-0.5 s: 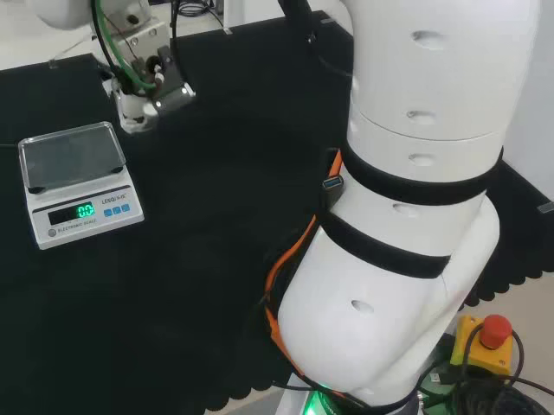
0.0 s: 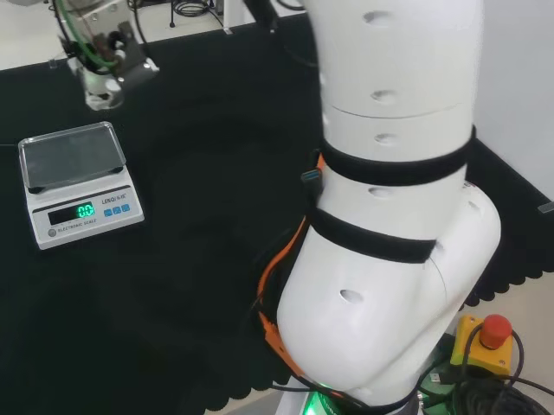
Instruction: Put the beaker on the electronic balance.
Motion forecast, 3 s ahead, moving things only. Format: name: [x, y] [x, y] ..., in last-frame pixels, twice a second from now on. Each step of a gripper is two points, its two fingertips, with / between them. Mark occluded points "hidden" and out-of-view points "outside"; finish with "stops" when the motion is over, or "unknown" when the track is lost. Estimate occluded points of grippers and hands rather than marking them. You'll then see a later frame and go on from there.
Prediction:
small clear glass beaker: [104, 95] [88, 118] [75, 139] [75, 150] [75, 156] stops
robot gripper: [98, 103]/[110, 86] [82, 125]/[94, 108] [70, 146]/[81, 129] [70, 157]/[81, 140] [71, 163]/[81, 146] [70, 165]/[81, 148] [56, 168]/[87, 138]

